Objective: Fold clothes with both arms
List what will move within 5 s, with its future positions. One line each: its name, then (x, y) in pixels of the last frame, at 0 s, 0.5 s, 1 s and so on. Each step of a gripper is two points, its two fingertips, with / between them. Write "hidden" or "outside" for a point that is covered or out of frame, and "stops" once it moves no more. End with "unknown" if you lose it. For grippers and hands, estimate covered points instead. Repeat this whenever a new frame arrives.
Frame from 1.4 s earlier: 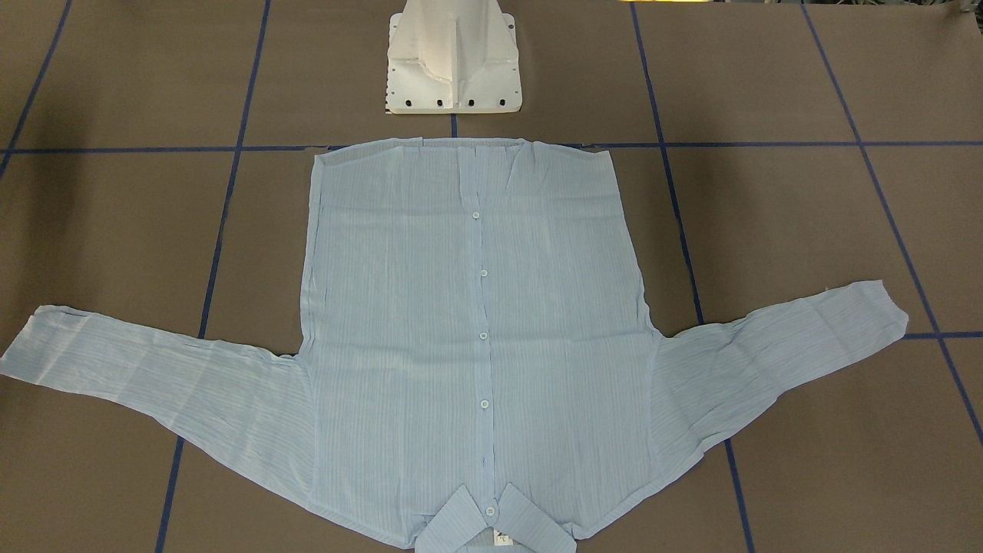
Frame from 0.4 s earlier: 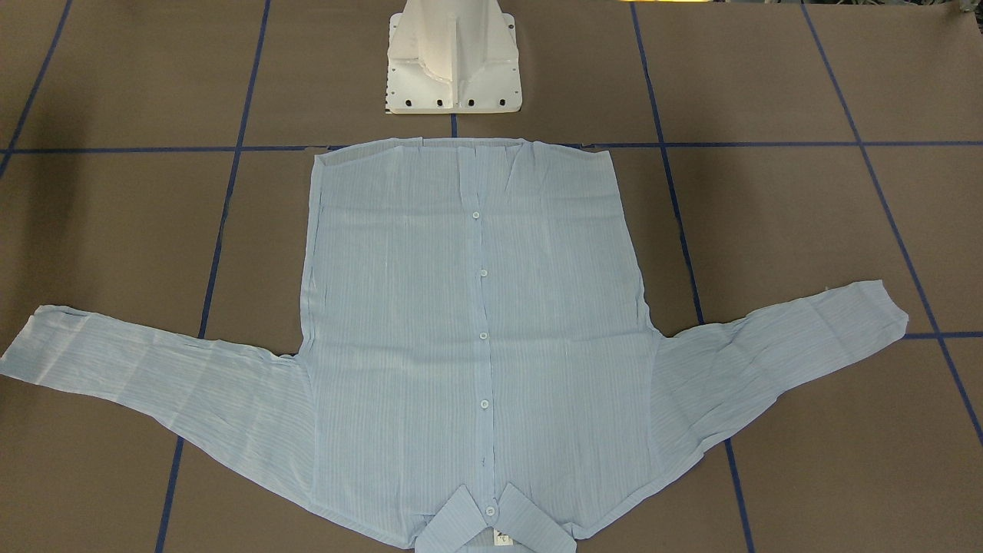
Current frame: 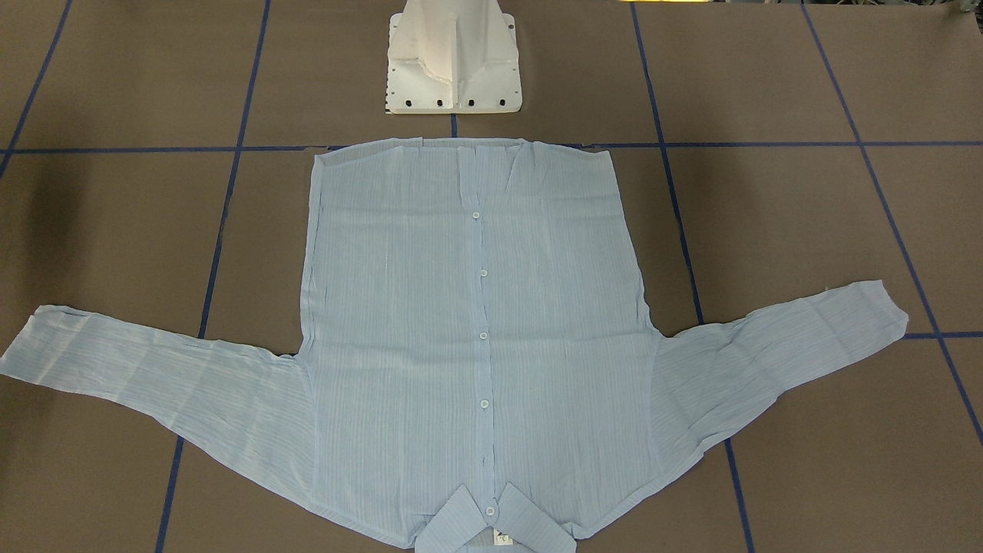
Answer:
light blue button-up shirt: (468, 349) (468, 349) (468, 349) (468, 349) (468, 349) (468, 349) (472, 349) (476, 349) (488, 348) (507, 348) (515, 347)
robot's right gripper: outside (2, 336)/outside (16, 347)/outside (24, 355)/outside (27, 359)/outside (12, 364)/(0, 366) (17, 365)/(17, 365) (73, 336)/(73, 336) (276, 310)/(276, 310) (478, 332)/(478, 332) (573, 310)/(573, 310)

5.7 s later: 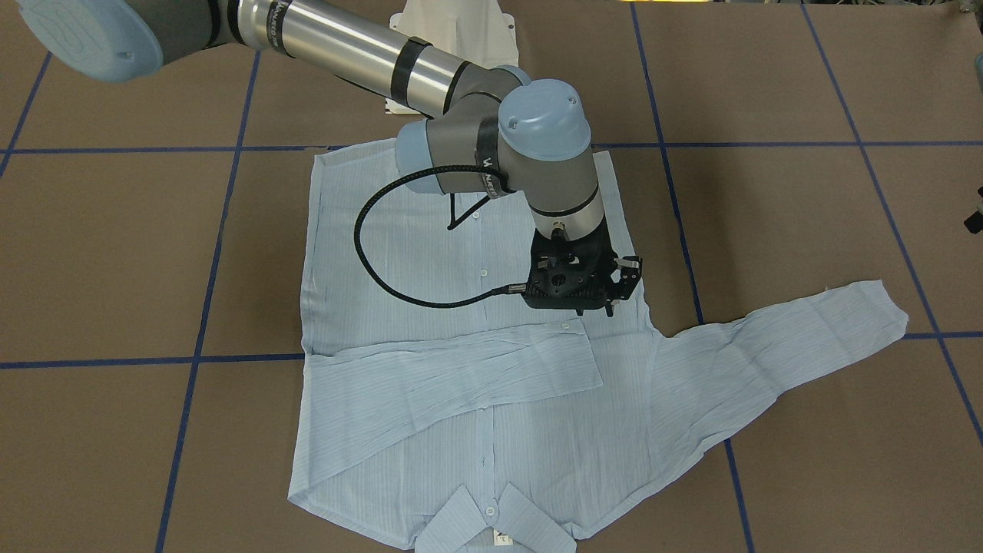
light blue button-up shirt: (518, 347) (518, 347) (518, 347) (518, 347) (518, 347) (518, 347) (516, 348) (515, 349) (504, 347) (493, 345) (481, 343)
robot's left gripper: outside/(970, 229) outside/(955, 284) (973, 319)/(927, 316) (932, 321)/(897, 320) (921, 321)/(891, 321) (914, 319)/(886, 319) (909, 319)/(888, 319) (887, 326)/(887, 326) (756, 339)/(755, 339) (517, 338)/(517, 338) (416, 314)/(416, 314)
robot's right gripper: (608, 312)/(585, 312) (630, 312)/(566, 309) (561, 315)/(501, 311) (527, 322)/(470, 316) (519, 321)/(463, 315) (520, 320)/(464, 315) (521, 320)/(464, 314) (512, 322)/(456, 316) (419, 328)/(364, 323) (314, 345)/(260, 339) (229, 351)/(174, 344)

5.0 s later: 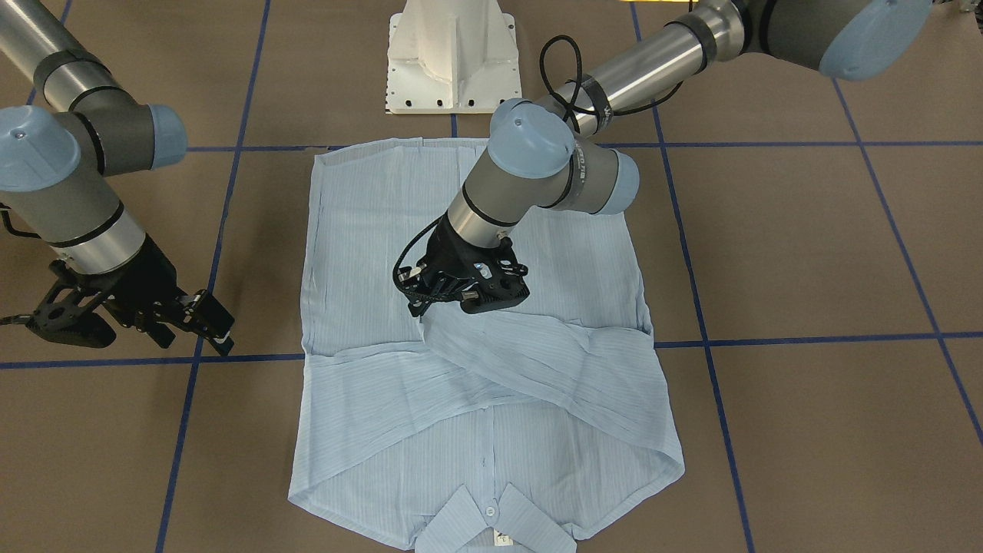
robot's left gripper: (416, 314)/(416, 314) (410, 301)/(387, 304) (461, 284)/(421, 286) (544, 277)/(507, 274) (561, 281)/(526, 279) (563, 282)/(527, 280) (564, 284)/(529, 282) (573, 278)/(539, 278) (601, 231)/(569, 232) (601, 166)/(570, 170) (607, 146)/(576, 152)
robot's right gripper: (229, 351)/(174, 344) (214, 350)/(160, 342) (286, 308)/(240, 296) (350, 204)/(307, 192) (354, 169)/(316, 157) (345, 170)/(310, 159) (326, 171)/(319, 169) (313, 161)/(312, 161) (313, 141)/(313, 141) stops

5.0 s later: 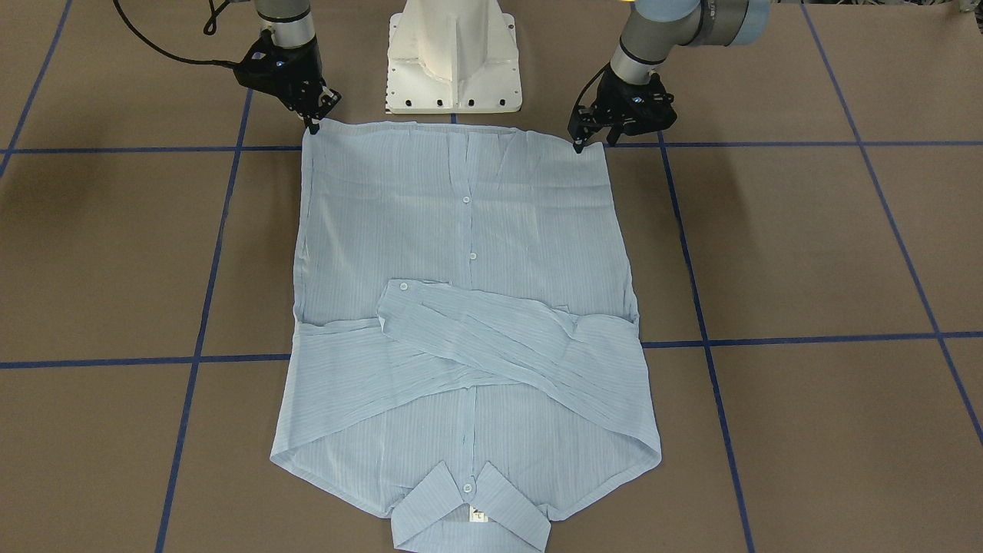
light blue button-up shirt: (467, 330) (467, 330) (467, 330) (465, 326) (462, 321) (463, 333) (464, 344) (465, 358) (466, 374) (467, 387) (467, 388)
robot's left gripper: (607, 146)/(576, 152) (610, 147)/(581, 153) (602, 150)/(588, 153) (591, 144)/(591, 144) (591, 106)/(591, 106) (599, 121)/(599, 121) (634, 186)/(634, 186) (653, 281)/(653, 281) (661, 366)/(661, 366) (661, 415)/(661, 415) (664, 427)/(664, 427)
robot's right gripper: (315, 134)/(314, 134) (315, 134)/(315, 134) (316, 132)/(315, 132) (317, 127)/(317, 127) (310, 106)/(310, 106) (307, 122)/(306, 122) (292, 155)/(292, 154) (272, 232)/(272, 232) (276, 323)/(275, 323) (285, 392)/(285, 392) (283, 418)/(282, 418)

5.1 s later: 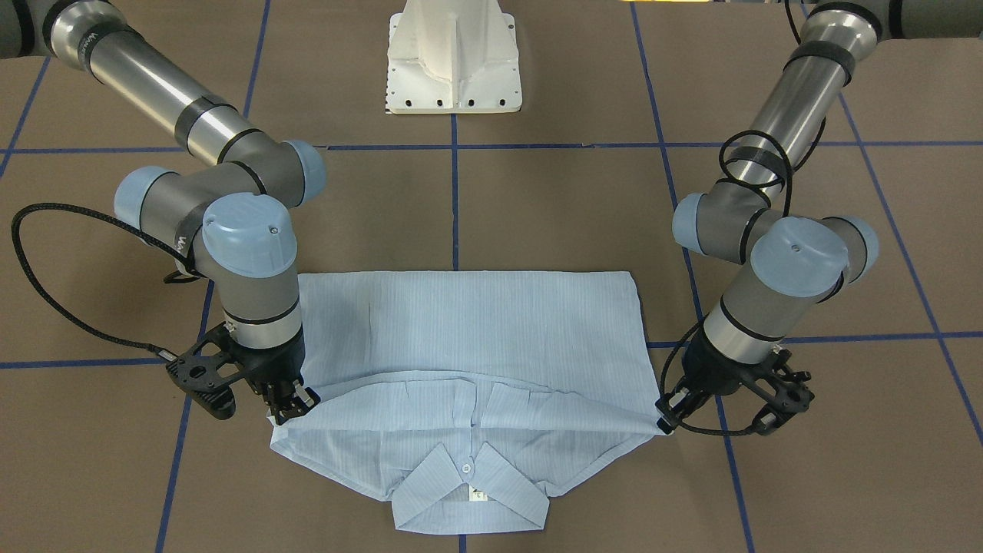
light blue button-up shirt: (467, 389) (466, 389) (465, 390) (465, 390) (465, 390) (465, 390) (464, 388) (458, 381) (452, 373) (415, 312) (379, 250)
robot's left gripper: (665, 430)/(665, 430) (666, 435)/(666, 435) (661, 431)/(659, 432) (672, 424)/(660, 431) (692, 410)/(673, 419) (711, 416)/(692, 424) (717, 417)/(698, 424) (722, 417)/(703, 424) (718, 415)/(699, 422) (698, 390)/(679, 395) (643, 318)/(626, 320)
robot's right gripper: (282, 421)/(281, 421) (280, 426)/(279, 426) (288, 431)/(274, 421) (289, 378)/(261, 361) (284, 294)/(252, 277) (299, 287)/(268, 269) (305, 289)/(279, 274) (298, 283)/(298, 283) (289, 239)/(289, 239) (287, 124)/(287, 124) (283, 56)/(281, 55)

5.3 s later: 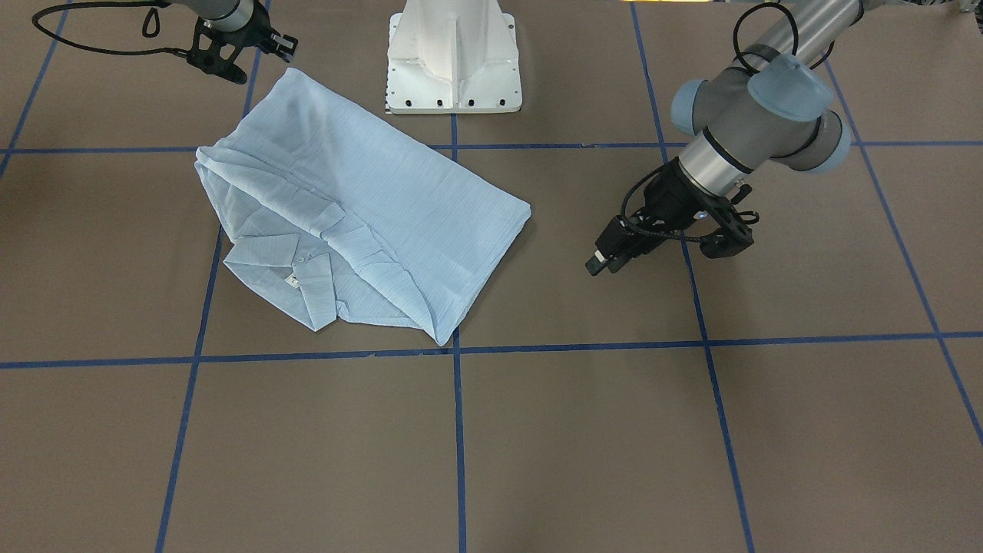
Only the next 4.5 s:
light blue button-up shirt: (358, 215) (358, 215) (358, 215) (359, 216) (368, 221) (382, 230) (422, 279) (458, 324) stops
robot's left gripper: (608, 271)/(590, 273) (570, 226)/(548, 232) (540, 204)/(518, 212) (529, 200)/(507, 208) (520, 209)/(511, 212) (541, 245)/(540, 245) (565, 370)/(565, 370) (577, 448)/(576, 448) (600, 426)/(572, 431) (680, 366)/(653, 364)
robot's right gripper: (288, 60)/(272, 53) (296, 126)/(255, 107) (295, 202)/(252, 185) (292, 211)/(248, 194) (292, 213)/(248, 195) (291, 213)/(248, 196) (293, 212)/(249, 195) (298, 217)/(254, 201) (337, 232)/(291, 218) (397, 215)/(346, 210)

